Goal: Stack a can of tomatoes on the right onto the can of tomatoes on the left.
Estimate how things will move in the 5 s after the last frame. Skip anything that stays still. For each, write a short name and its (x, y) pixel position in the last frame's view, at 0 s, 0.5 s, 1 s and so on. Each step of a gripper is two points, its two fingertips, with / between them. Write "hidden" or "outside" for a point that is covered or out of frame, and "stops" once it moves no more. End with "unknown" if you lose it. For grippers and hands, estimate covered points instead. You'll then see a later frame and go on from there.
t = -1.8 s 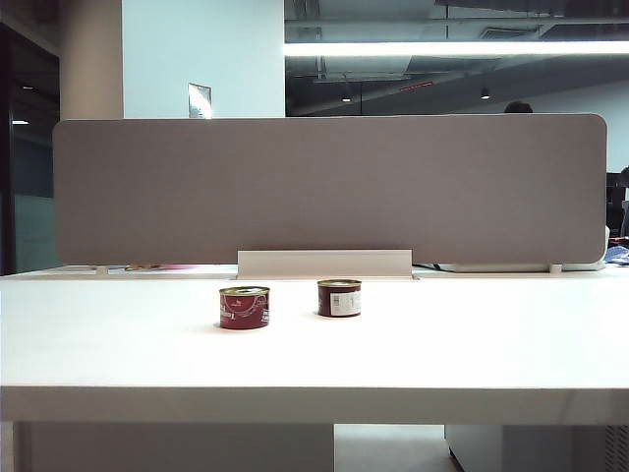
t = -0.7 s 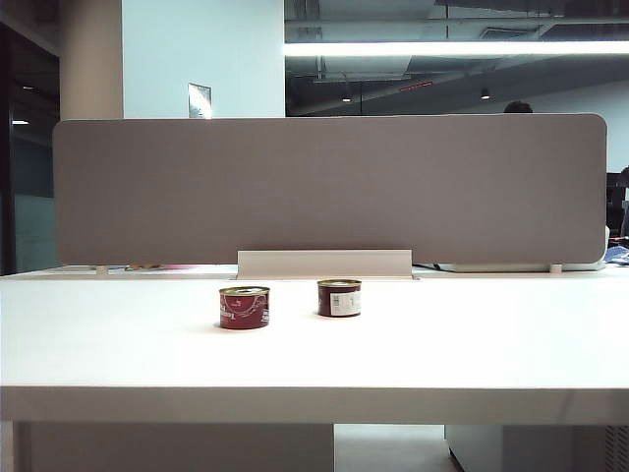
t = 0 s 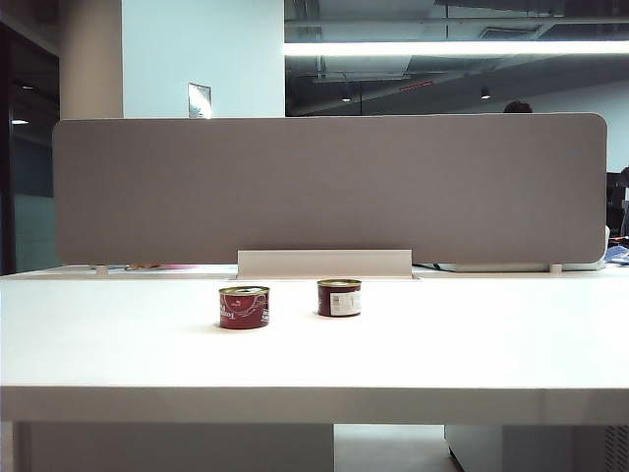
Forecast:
dark red tomato can with white barcode label: (339, 298) (339, 298) (339, 298) (339, 298) (339, 298) (339, 298) (339, 298) (338, 298) (336, 298) (334, 298) (326, 279)
robot's right gripper: outside outside (588, 98)/(588, 98) (461, 152)/(461, 152) (379, 186)/(379, 186) (345, 220)/(356, 222) (309, 247)/(360, 253) (314, 271)/(368, 275) (301, 289)/(356, 292) (304, 302)/(359, 302) (313, 298)/(347, 298)

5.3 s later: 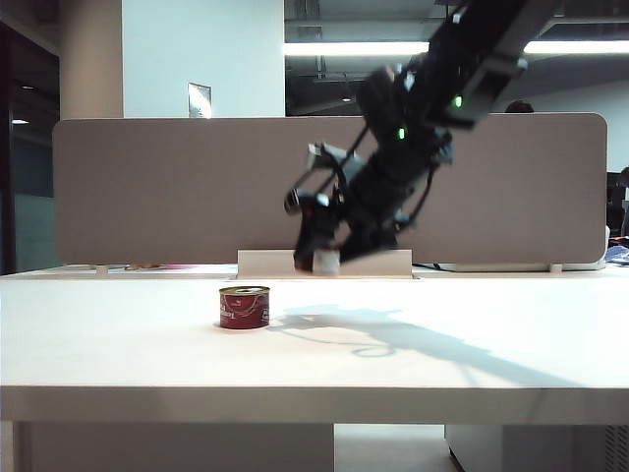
dark red tomato can with white barcode label: (317, 257) (242, 239) (240, 257) (243, 268) (245, 274) stops
robot's right gripper: (298, 256)/(331, 260) (226, 239)/(261, 239) (219, 258)/(255, 255) (223, 267)/(259, 263) (222, 276)/(262, 271) (211, 267)/(268, 261) (273, 153)/(325, 149) (450, 135)/(450, 135) (603, 125)/(604, 125) outside outside

